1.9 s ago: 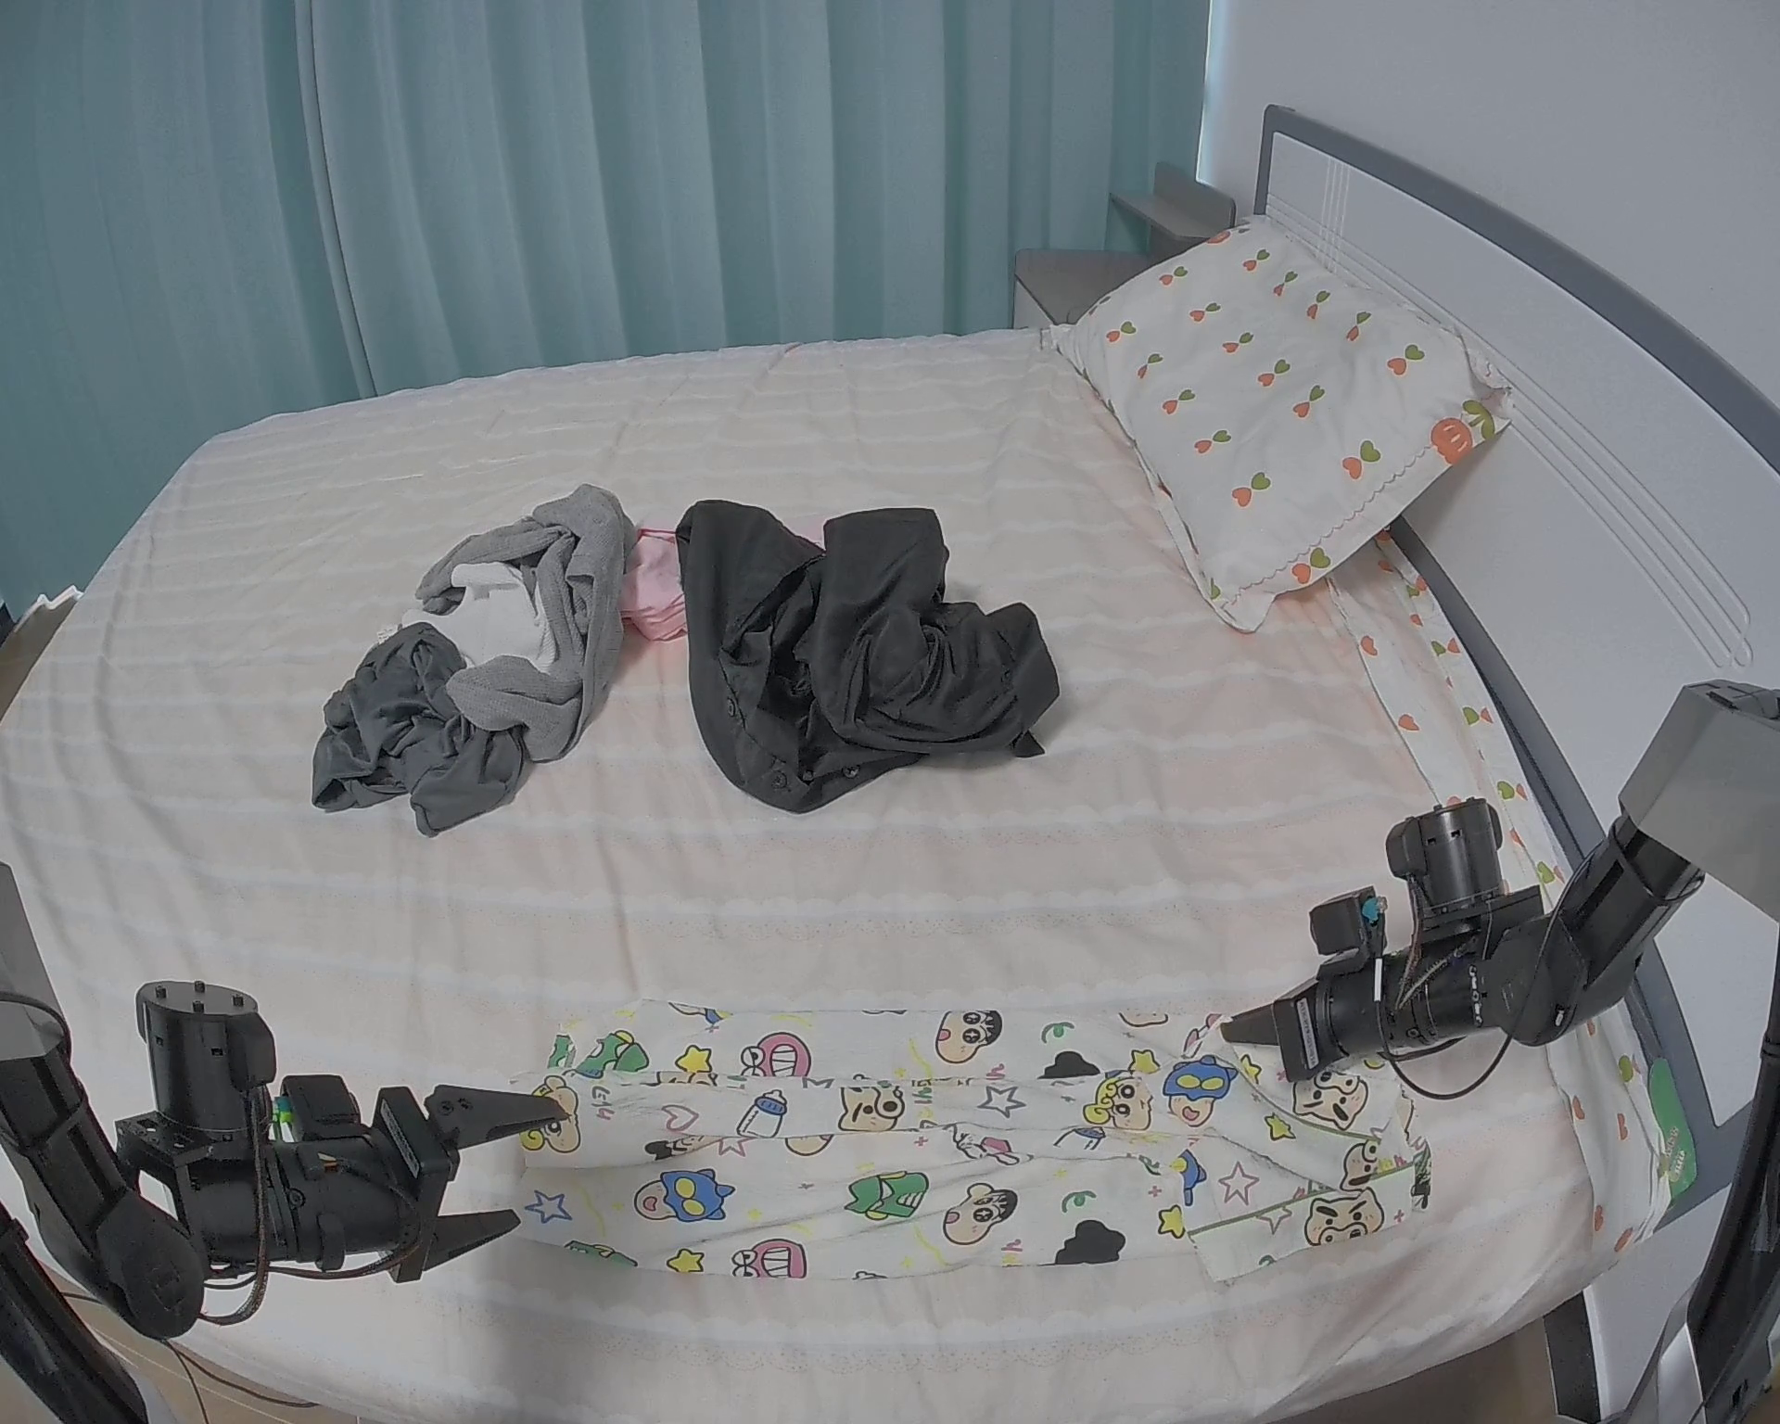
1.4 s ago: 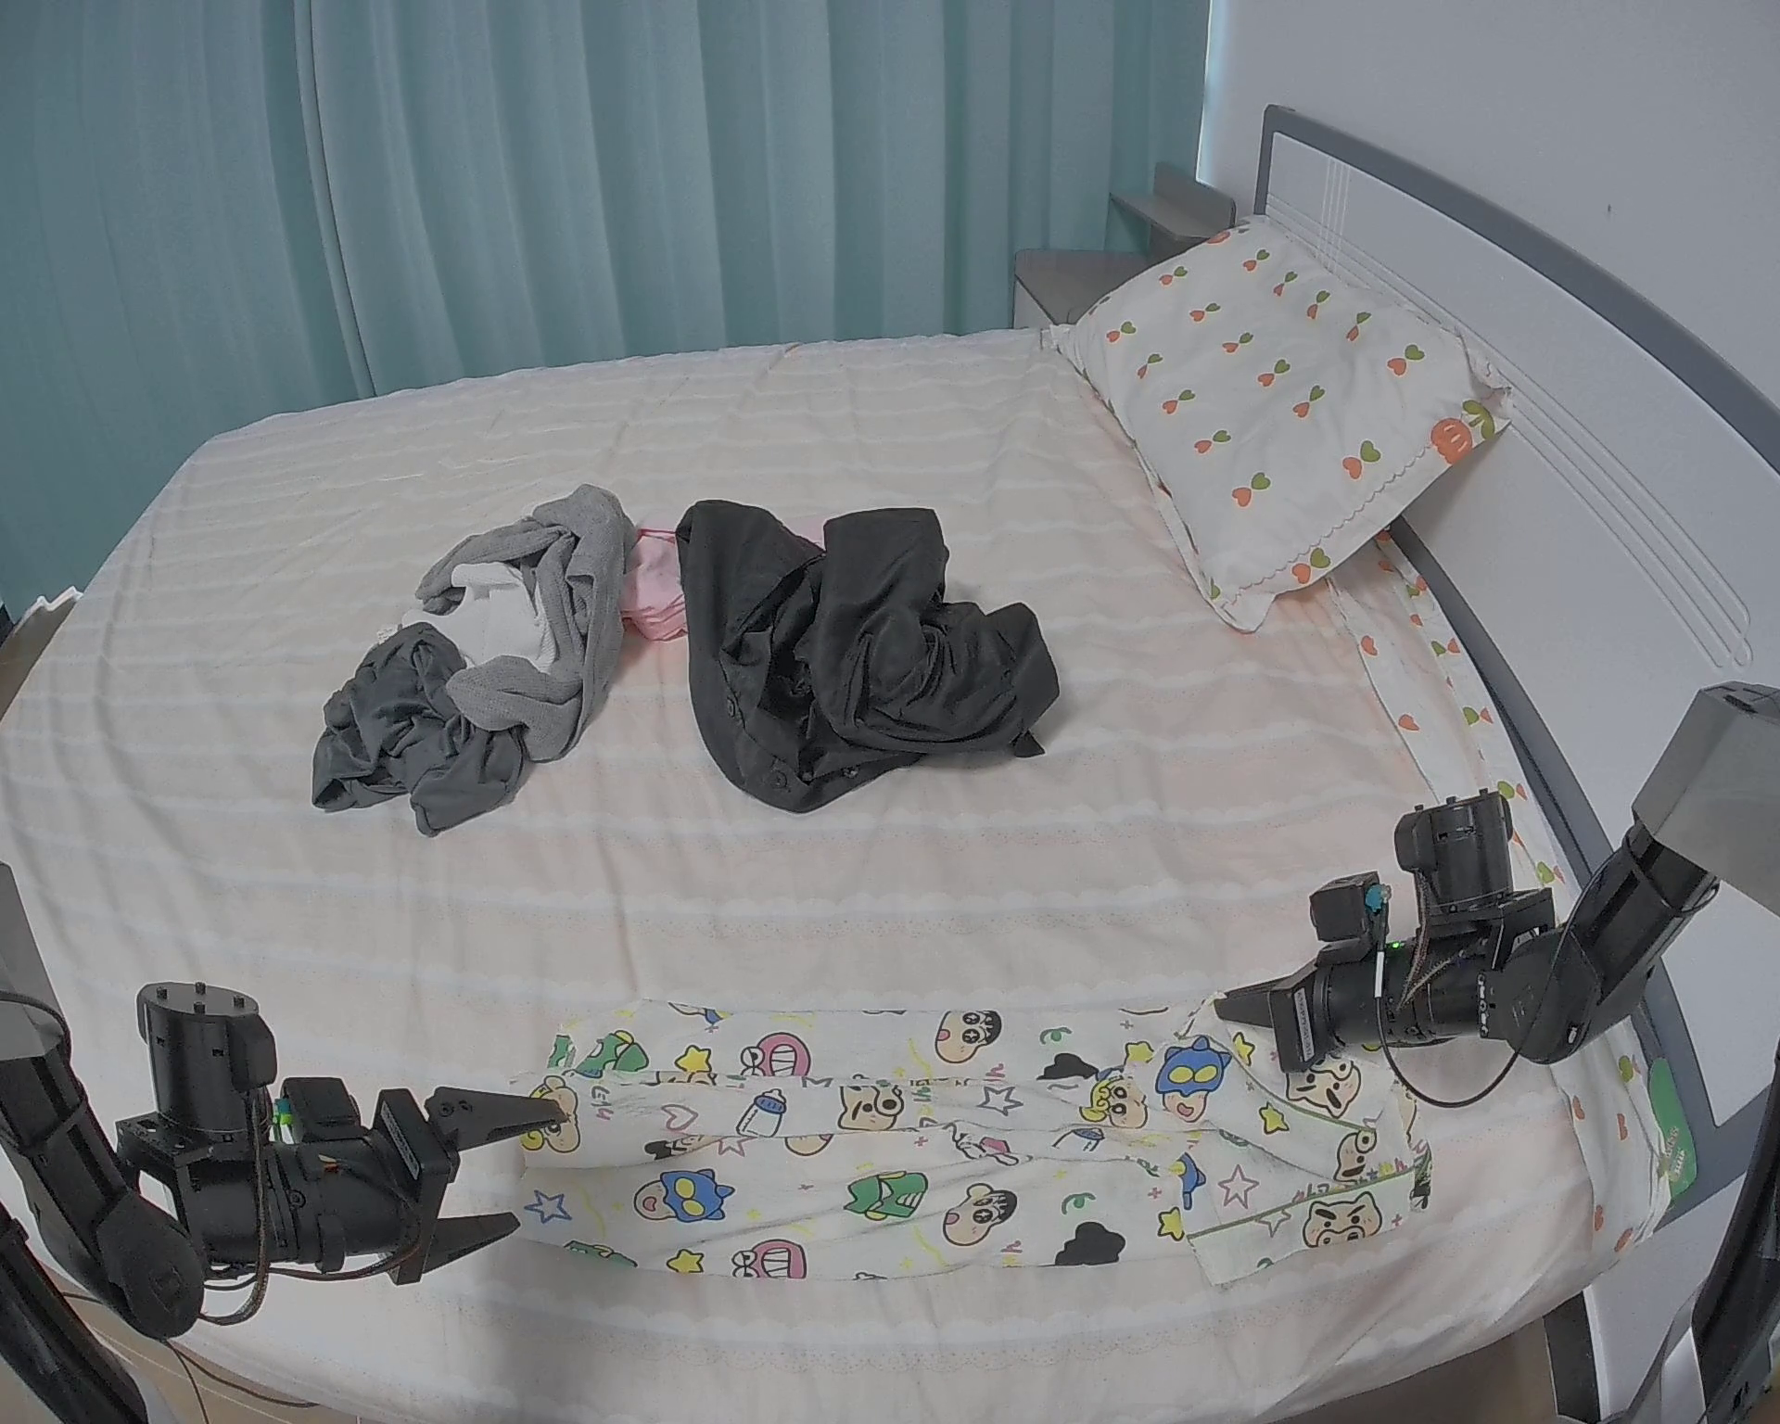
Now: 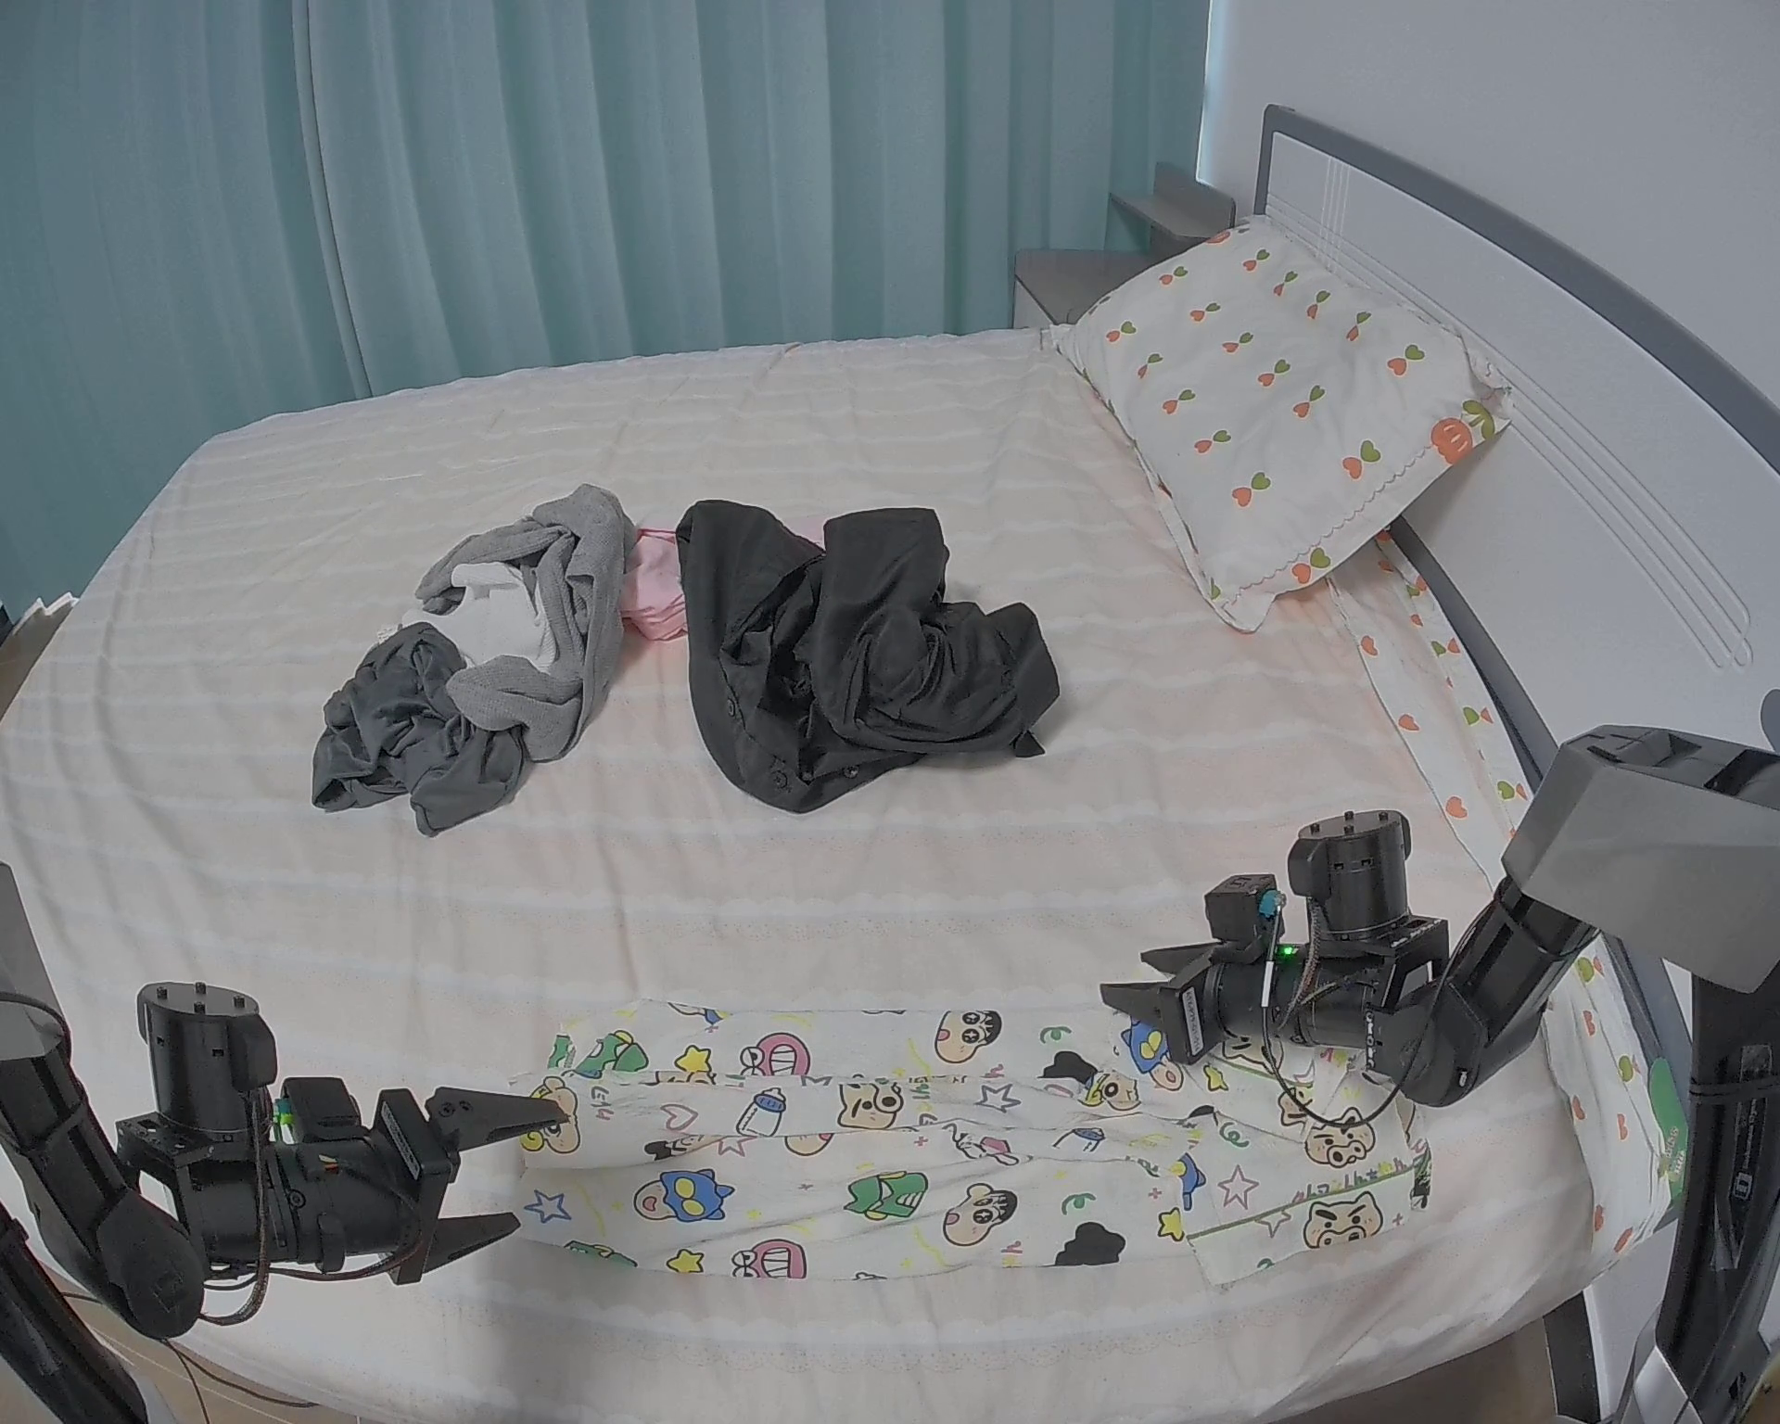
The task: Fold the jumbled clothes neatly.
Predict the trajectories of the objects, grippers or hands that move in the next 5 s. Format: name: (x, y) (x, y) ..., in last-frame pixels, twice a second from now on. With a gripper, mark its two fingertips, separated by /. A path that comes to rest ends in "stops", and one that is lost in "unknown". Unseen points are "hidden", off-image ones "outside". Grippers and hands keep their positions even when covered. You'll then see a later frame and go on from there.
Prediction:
robot's right gripper: (1106, 989)/(1144, 964) (1125, 897)/(1221, 889) (1250, 972)/(1327, 993) (1287, 996)/(1360, 1026) (1305, 918)/(1376, 947) (1280, 1013)/(1356, 1038) (1280, 1045)/(1329, 1060) (1309, 1030)/(1312, 1031) (1320, 976)/(1323, 976) (1316, 942)/(1320, 942) (1292, 951)/(1377, 966)

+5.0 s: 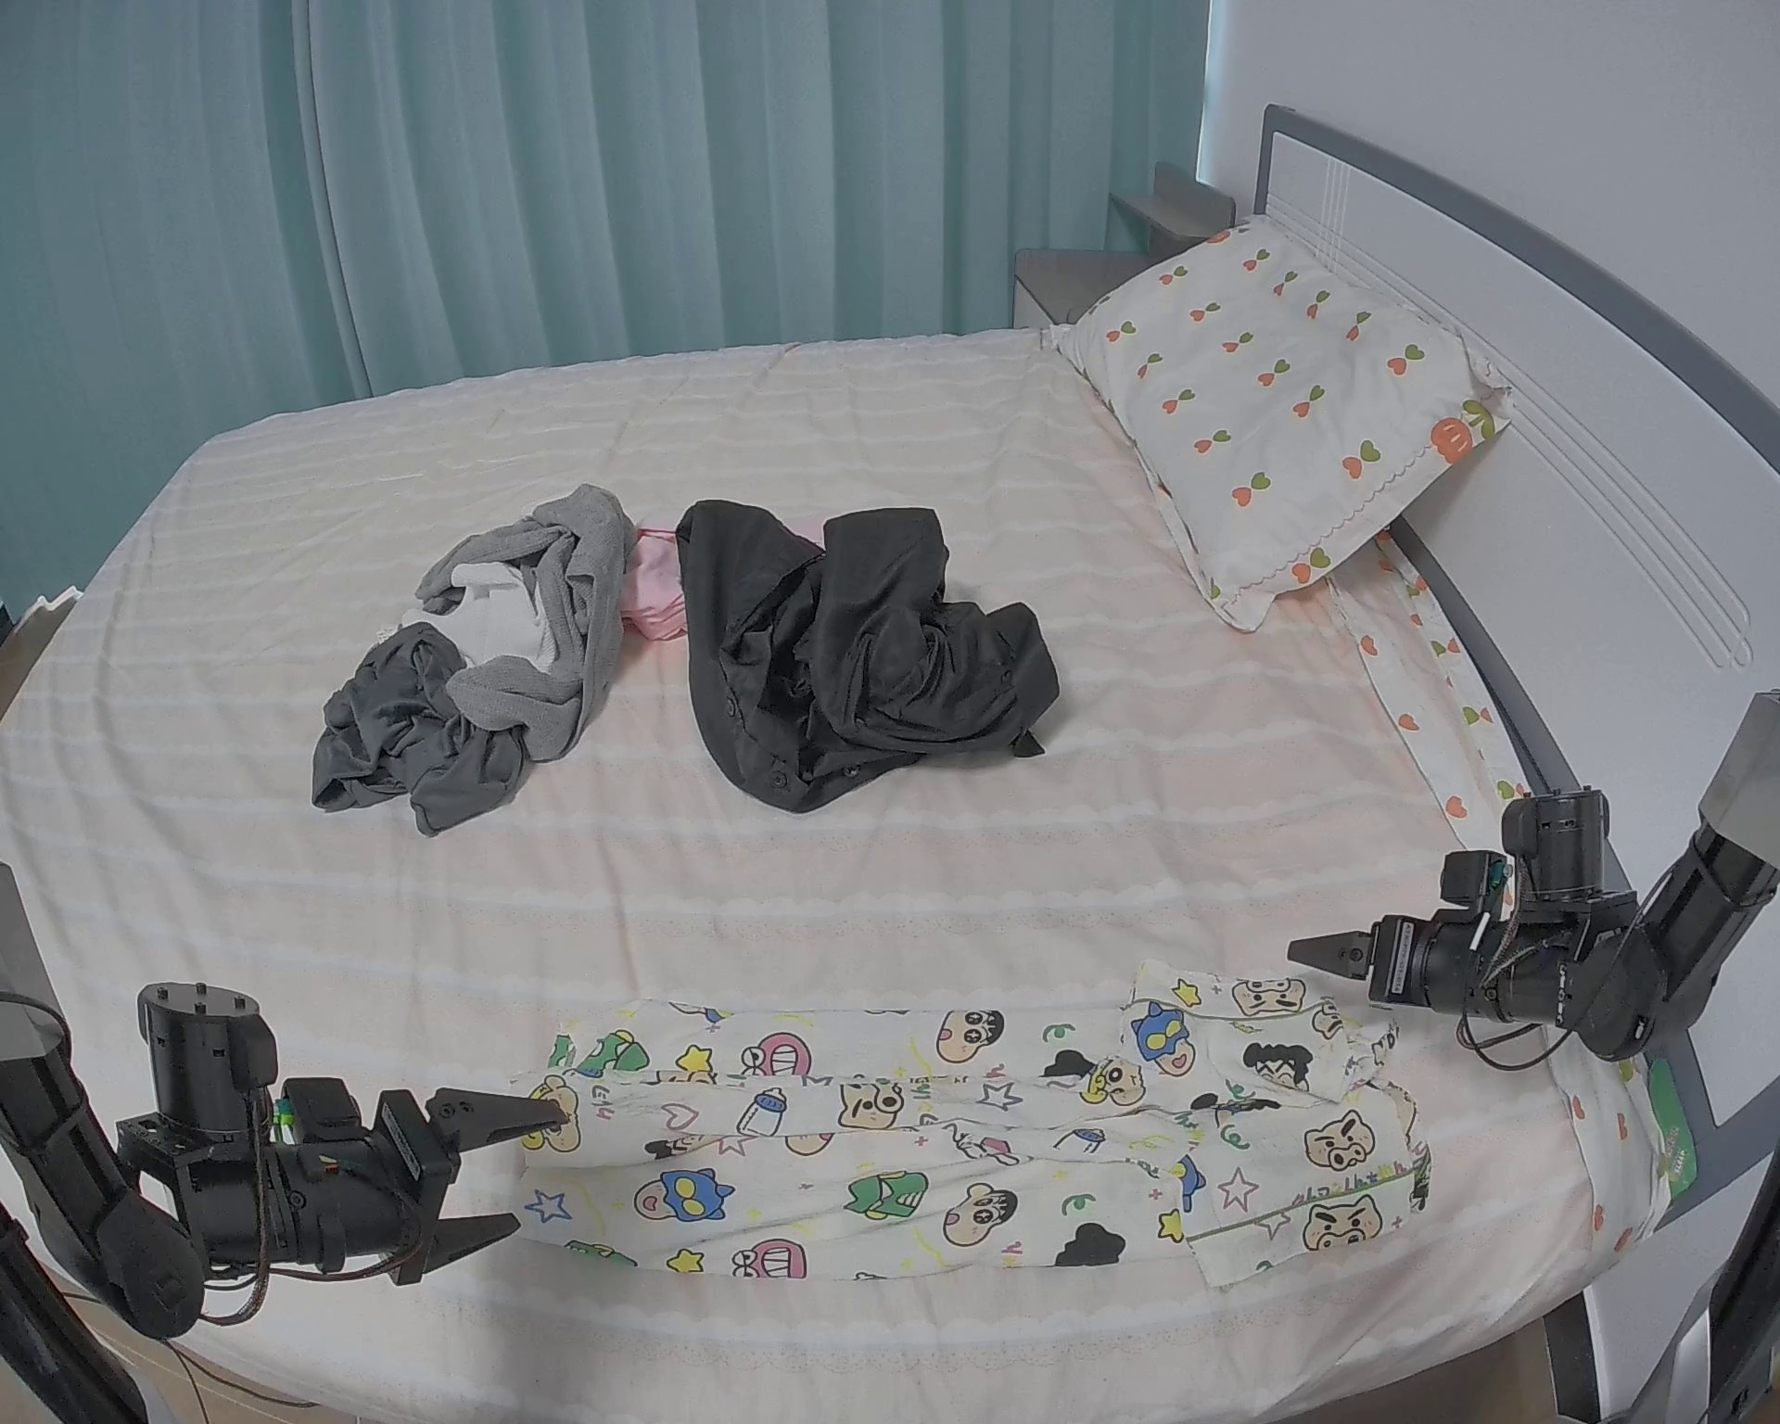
white cartoon-print pants: (985, 1135) (985, 1135) (985, 1135) (985, 1135) (985, 1135) (996, 1135) (1082, 1132) (1096, 1151) stops
robot's left gripper: (516, 1219)/(559, 1116) (516, 1219)/(559, 1116) (516, 1219)/(560, 1116) (514, 1222)/(558, 1118) (507, 1251)/(558, 1154) (489, 1248)/(536, 1148) (484, 1149)/(536, 1052) (595, 1099)/(677, 1019) (666, 1133)/(761, 1065) (641, 1158)/(758, 1126) (654, 1161)/(777, 1139)
robot's right gripper: (1292, 951)/(1377, 966) (1235, 1011)/(1322, 1019) (1255, 1062)/(1336, 1077) (1343, 1009)/(1399, 1048) (1393, 983)/(1430, 1026) (1346, 1049)/(1394, 1085) (1312, 1104)/(1371, 1130) (1309, 1121)/(1367, 1139) stops

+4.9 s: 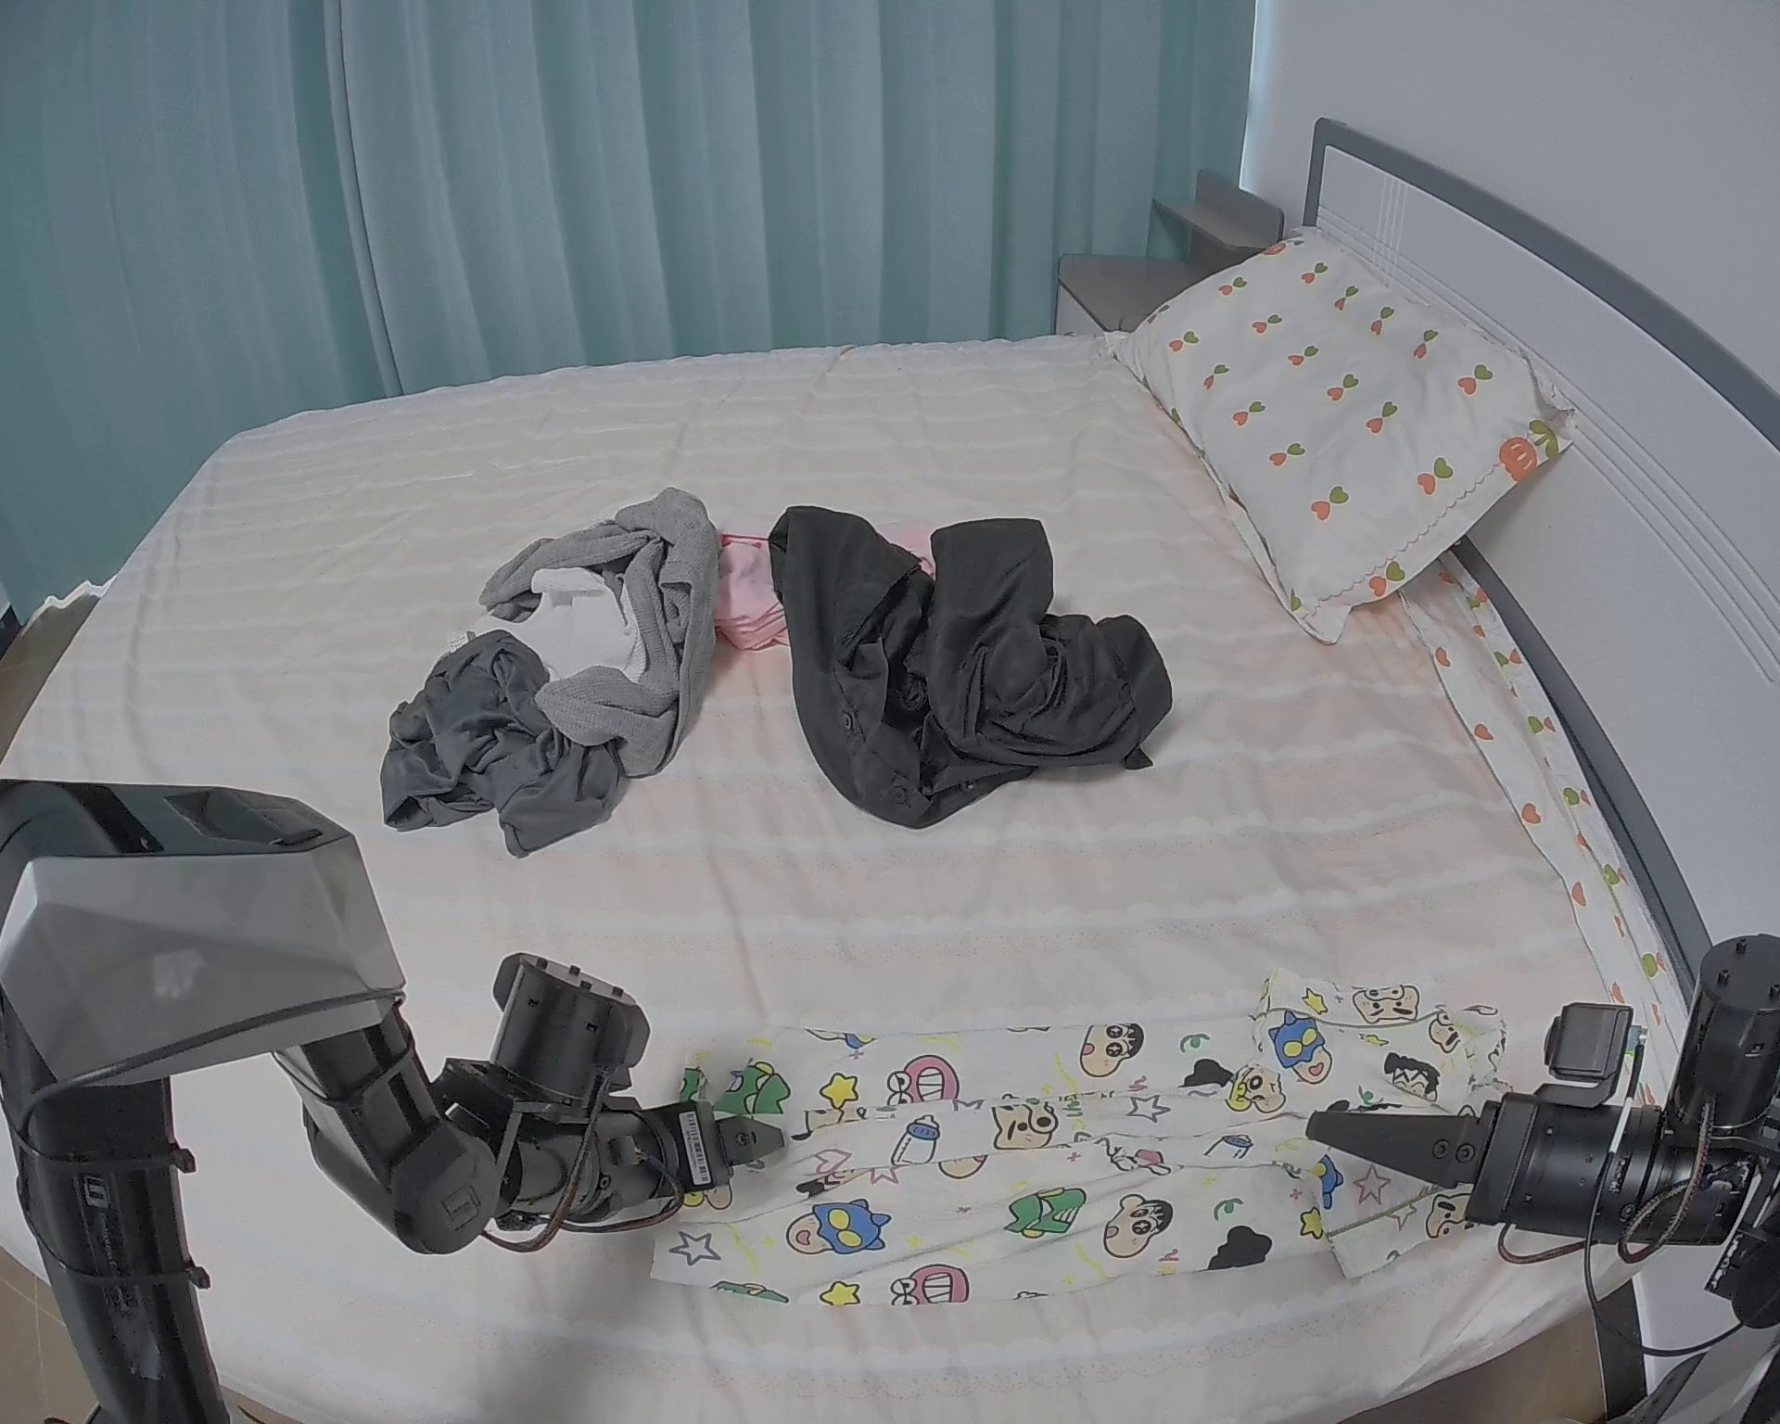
white cartoon-print pants: (1096, 1151) (1096, 1151) (1093, 1154) (1060, 1154) (976, 1151) (814, 1146) (724, 1136) (798, 1129) (864, 1130) (896, 1151) (896, 1140)
robot's left gripper: (649, 1161)/(773, 1138) (670, 1166)/(794, 1146) (731, 1164)/(738, 1163) (682, 1155)/(689, 1154) (577, 1134)/(583, 1131) (377, 1089)/(380, 1085) (275, 1037)/(278, 1032) (467, 978)/(472, 974) (875, 996)/(884, 993) (925, 1019)/(1038, 977) (825, 1011)/(982, 944)

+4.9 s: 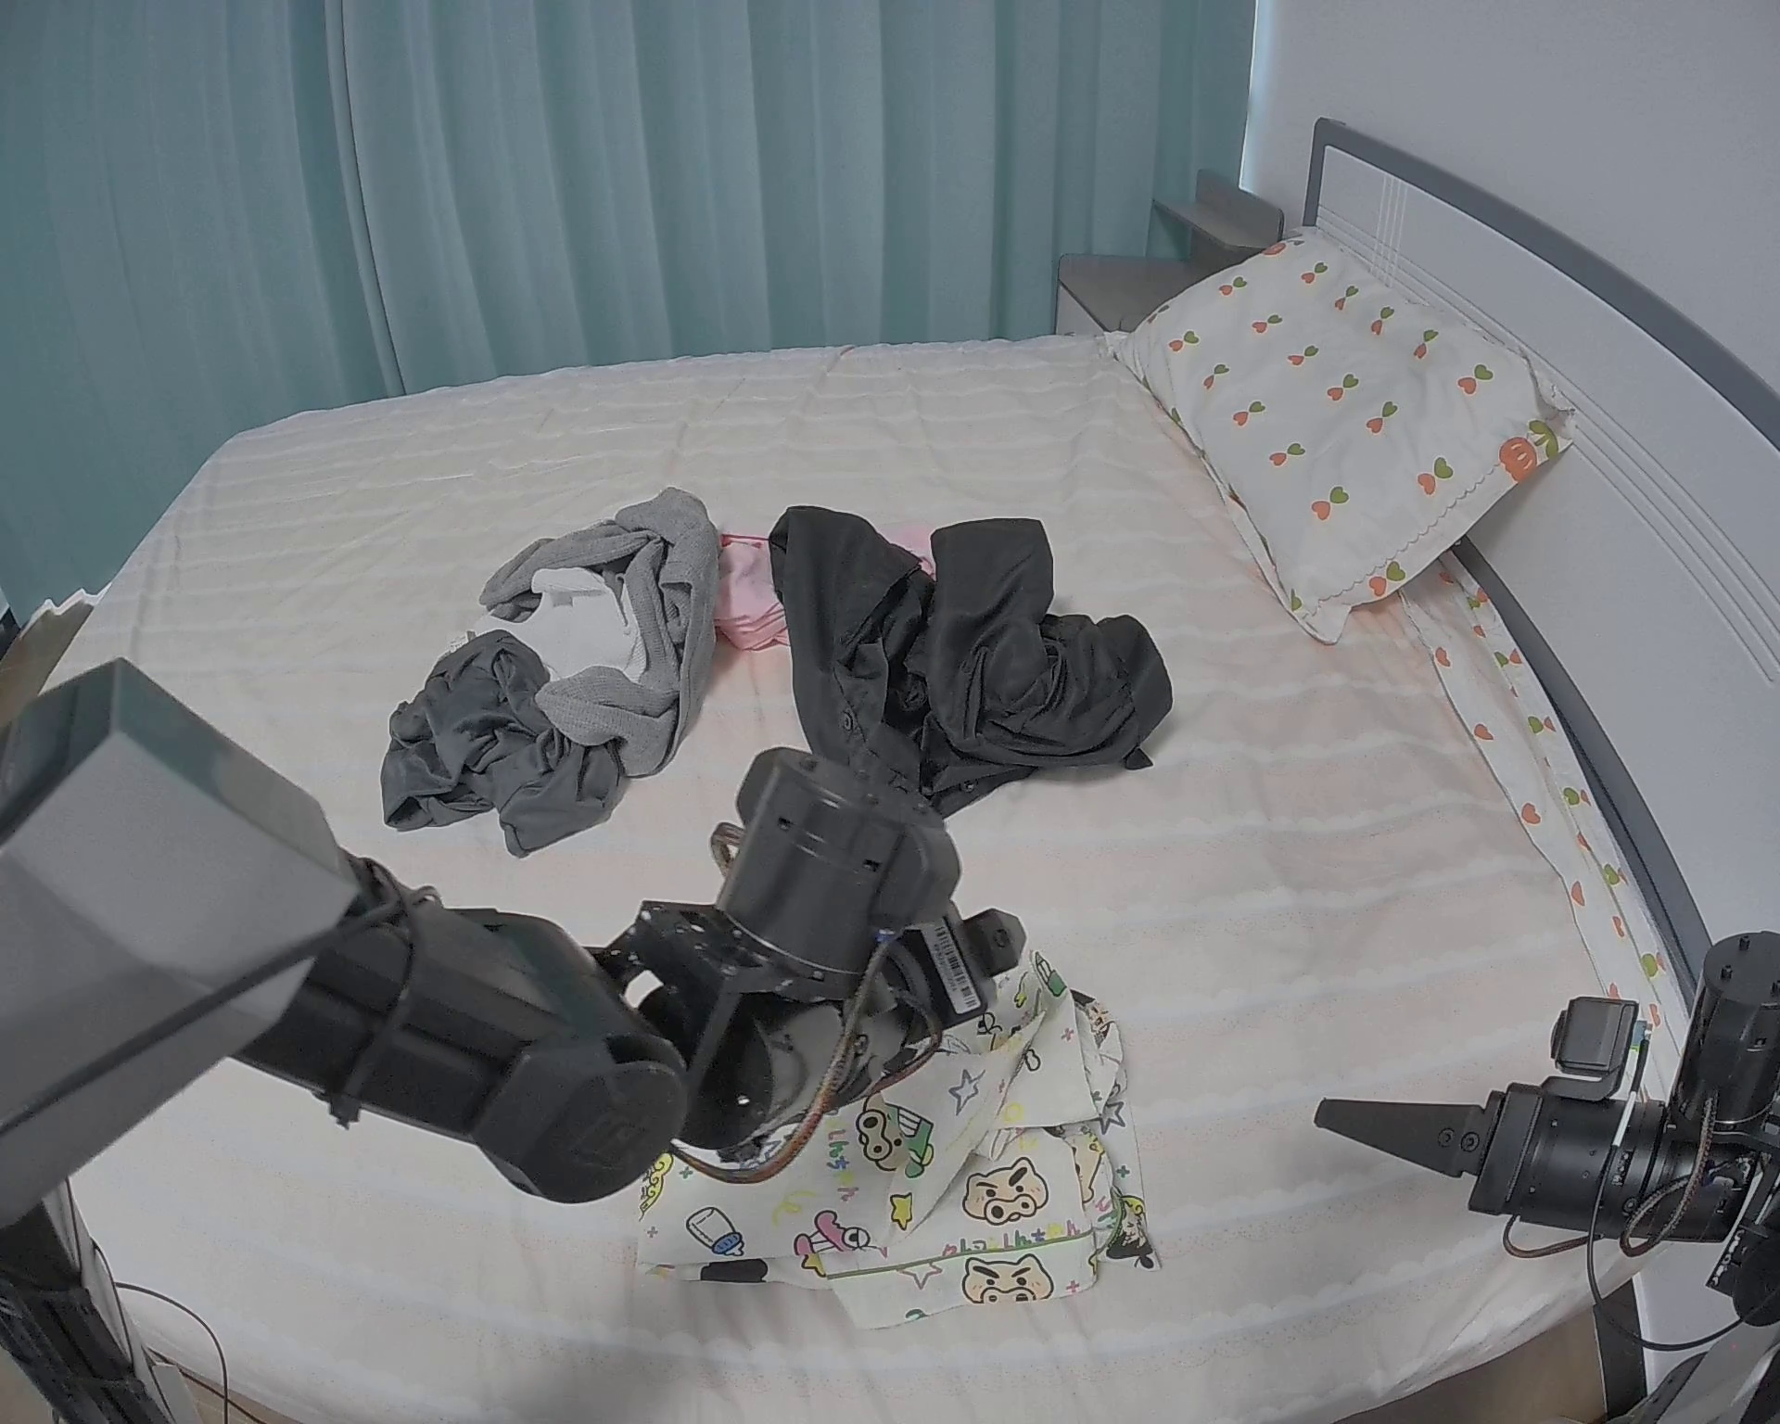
white cartoon-print pants: (896, 1140) (896, 1140) (896, 1140) (907, 1140) (990, 1143) (1023, 1160) (1023, 1157) (1023, 1155) (1022, 1156) stops
robot's left gripper: (851, 1000)/(1007, 933) (661, 1083)/(813, 1015) (457, 1093)/(501, 971) (433, 1119)/(437, 987) (431, 1128)/(434, 997) (437, 1131)/(440, 1007) (441, 1142)/(445, 1018) (442, 1146)/(447, 1023) (445, 1150)/(451, 1027) (448, 1153)/(455, 1030) (459, 1153)/(482, 1042)
robot's right gripper: (1325, 1111)/(1378, 1127) (1310, 1126)/(1367, 1137) (1161, 1071)/(1271, 1077) (1042, 1080)/(1195, 1042) (979, 1029)/(1138, 980) (1003, 1044)/(1150, 981) (1170, 1090)/(1309, 1030) (1297, 1100)/(1434, 1053) (1158, 1103)/(1295, 1059) (1187, 1251)/(1313, 1198) (1204, 1166)/(1319, 1144)

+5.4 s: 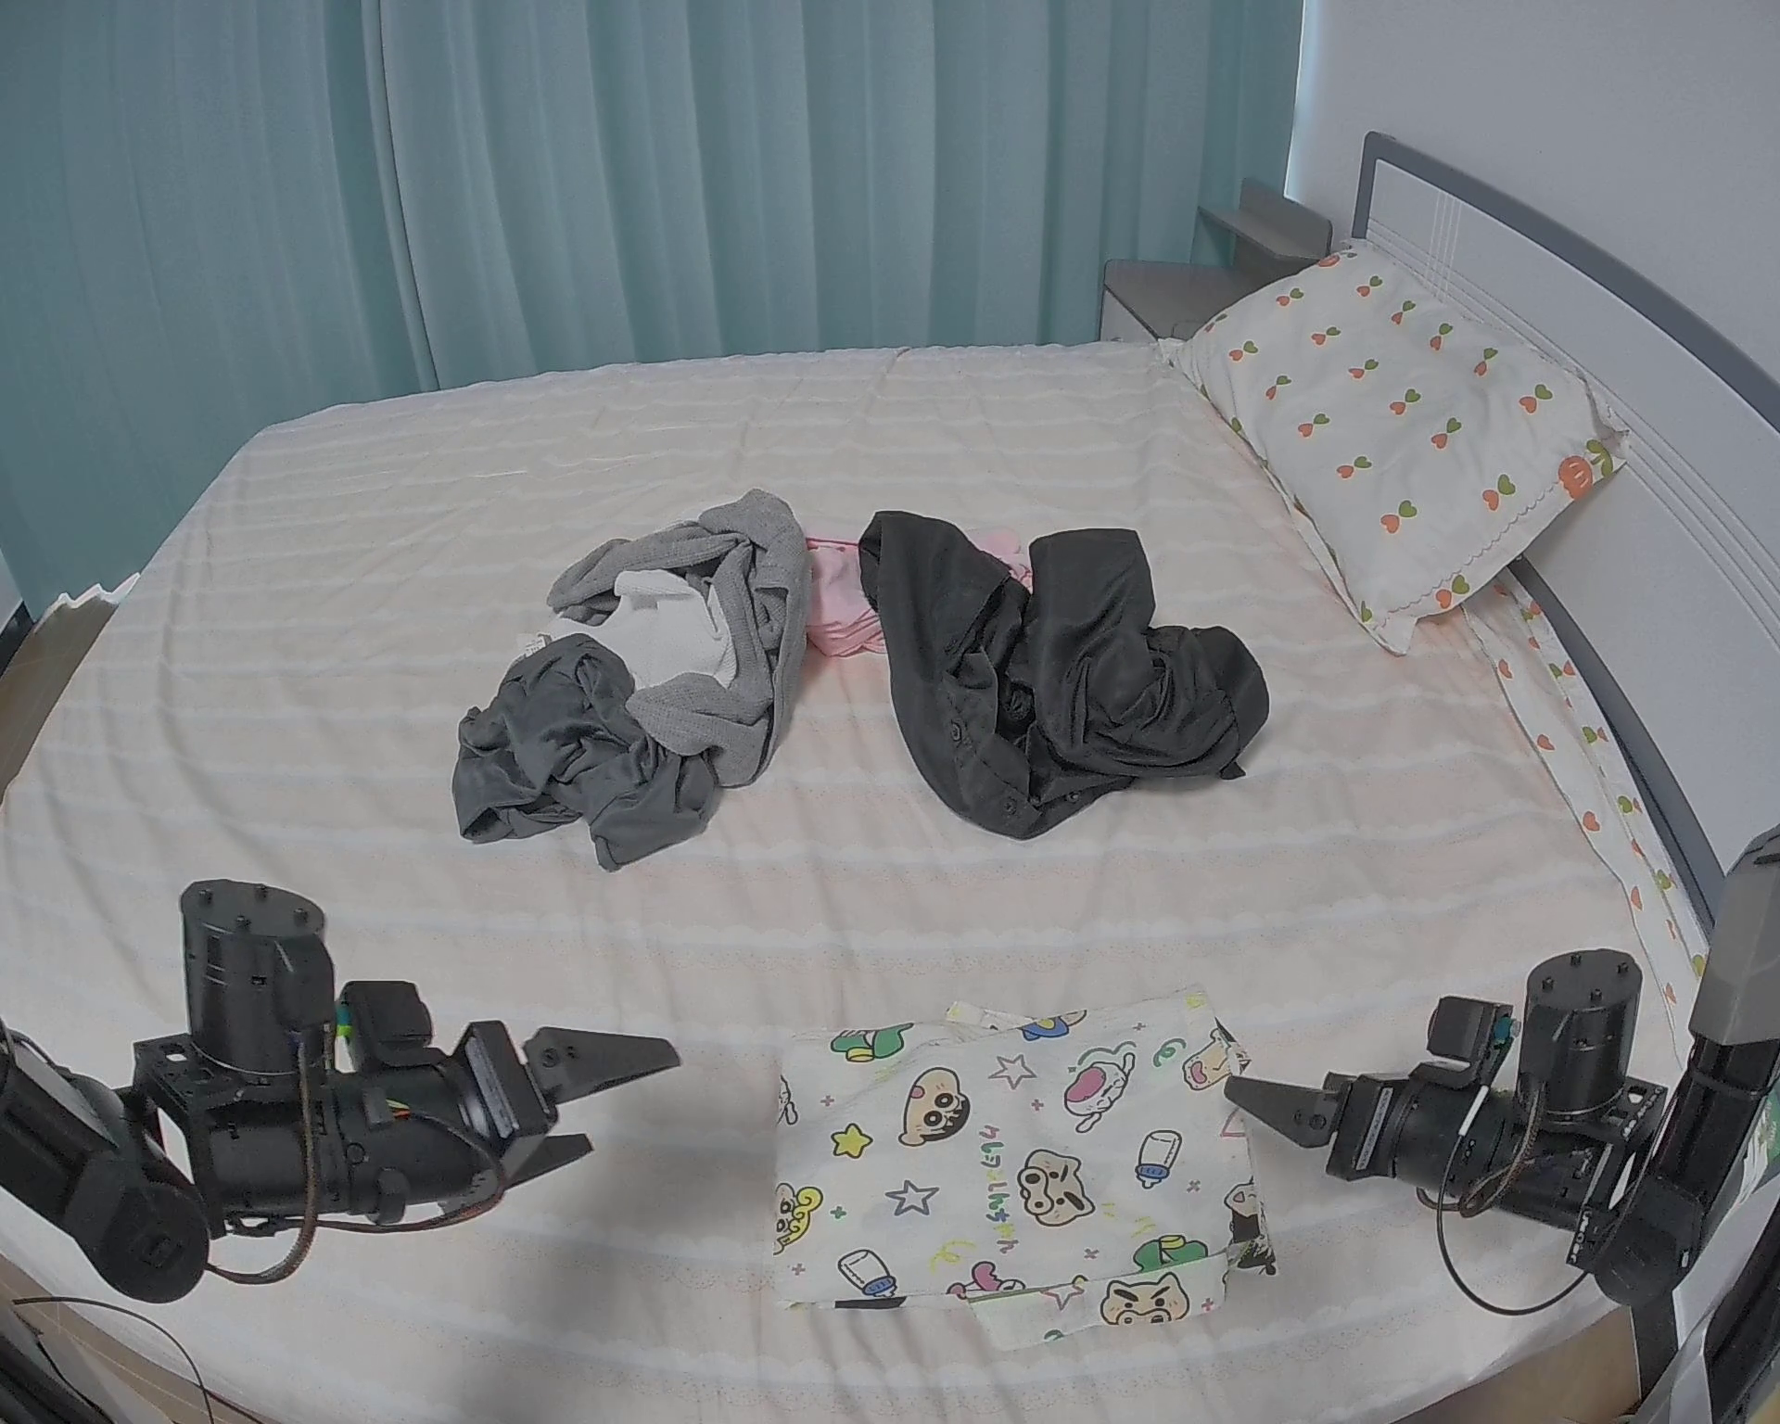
white cartoon-print pants: (1015, 1168) (997, 1172) (978, 1175) (971, 1177) (971, 1177) (976, 1177) (985, 1168) (971, 1165) (951, 1165) (926, 1189) (900, 1212)
robot's left gripper: (585, 1142)/(668, 1055) (676, 1143)/(779, 1068) (671, 1155)/(784, 1121) (710, 1145)/(815, 1122) (757, 1146)/(864, 1128) (800, 1147)/(901, 1126) (847, 1152)/(856, 1150) (827, 1131)/(837, 1129) (799, 1123)/(808, 1121) (759, 1162)/(769, 1160) (717, 1204)/(726, 1202)
robot's right gripper: (1234, 1084)/(1328, 1084) (1236, 1060)/(1318, 1075) (1195, 1112)/(1276, 1110) (1164, 1100)/(1234, 1102) (1145, 1116)/(1217, 1118) (1093, 1149)/(1161, 1141) (1120, 1127)/(1126, 1127) (1103, 1125)/(1109, 1125) (1096, 1132)/(1103, 1132) (1075, 1143)/(1082, 1143) (1048, 1168)/(1055, 1167)

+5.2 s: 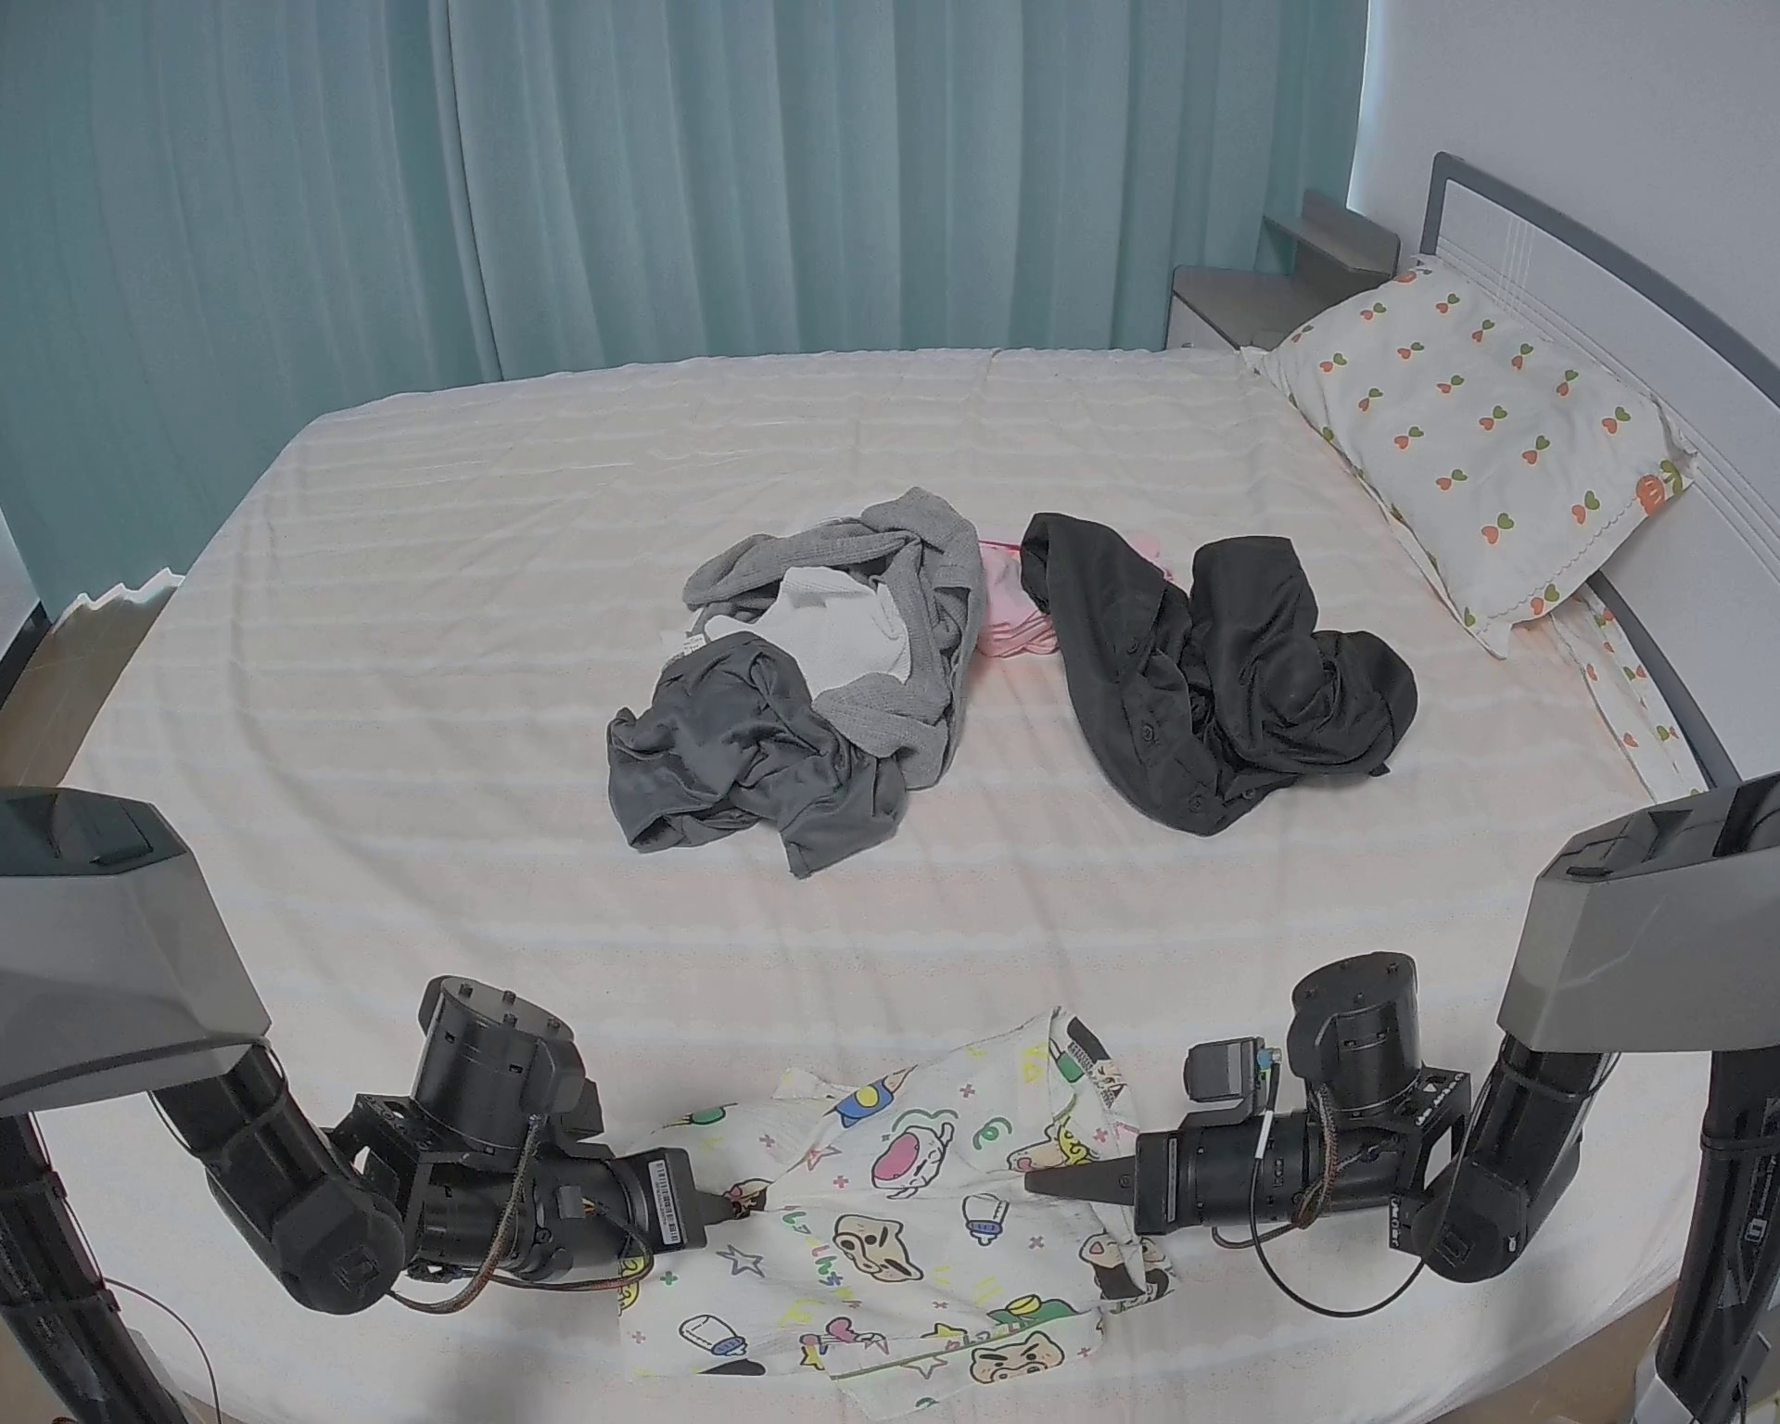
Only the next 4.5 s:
white cartoon-print pants: (890, 1221) (868, 1234) (850, 1237) (849, 1235) (853, 1188) (849, 1121) stops
robot's left gripper: (705, 1208)/(714, 1206) (675, 1227)/(684, 1225) (683, 1234)/(695, 1231) (575, 1237)/(683, 1200) (507, 1215)/(603, 1160) (508, 1203)/(589, 1129) (530, 1208)/(587, 1112) (525, 1201)/(577, 1100) stops
robot's right gripper: (1042, 1170)/(1049, 1169) (1033, 1187)/(1047, 1186) (1004, 1194)/(1087, 1187) (1107, 1160)/(1183, 1160) (1282, 1093)/(1361, 1097) (1289, 1076)/(1363, 1080) (1041, 1043)/(1140, 1022) (955, 1121)/(1048, 1071) (1064, 1171)/(1069, 1168) (1071, 1205)/(1098, 1188)

